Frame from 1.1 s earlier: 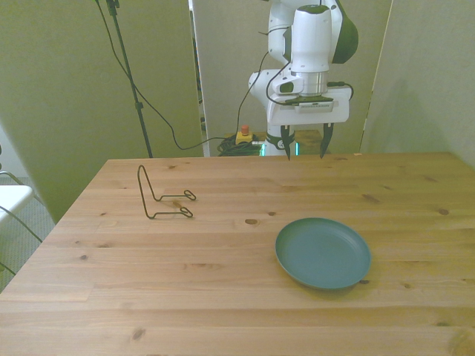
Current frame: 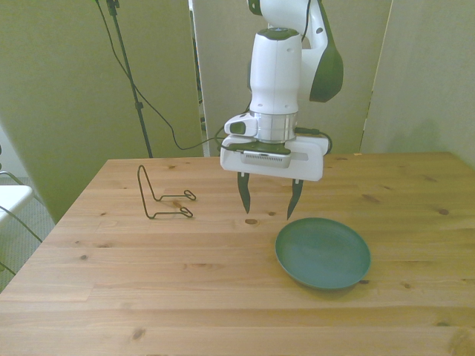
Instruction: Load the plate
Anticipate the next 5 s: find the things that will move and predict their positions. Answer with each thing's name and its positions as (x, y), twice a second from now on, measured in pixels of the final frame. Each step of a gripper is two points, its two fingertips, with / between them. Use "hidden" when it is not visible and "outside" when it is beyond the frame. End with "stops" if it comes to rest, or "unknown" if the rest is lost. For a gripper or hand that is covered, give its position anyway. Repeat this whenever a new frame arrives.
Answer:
teal plate: (323, 253) (323, 253) (323, 253) (323, 253) (323, 253) (323, 253) (323, 253) (323, 253) (323, 252) (322, 252) (324, 230)
robot gripper: (248, 214)/(288, 220) (253, 212)/(293, 216) (248, 230)/(287, 230) (247, 244)/(285, 240) (259, 250)/(297, 245) (271, 257)/(307, 251) (275, 256)/(301, 252) (279, 255)/(294, 253) (279, 253)/(288, 251) (278, 250)/(283, 249) (278, 226)/(282, 225)

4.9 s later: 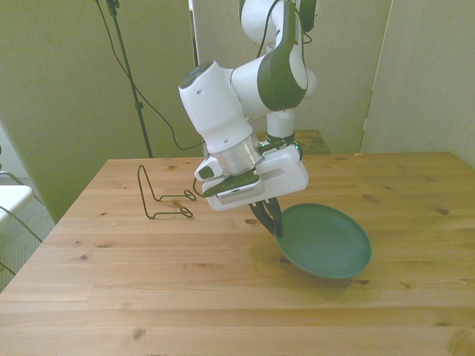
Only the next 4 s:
teal plate: (324, 241) (308, 194) (261, 165) (209, 165) (191, 158) (169, 164) (163, 170) (164, 173) (163, 176)
robot gripper: (278, 238)/(281, 237) (265, 182)/(269, 181) (228, 139)/(232, 138) (184, 137)/(188, 136) (171, 126)/(175, 126) (151, 131)/(154, 132) (148, 138)/(152, 139) (148, 141)/(153, 142) (145, 142)/(155, 145)

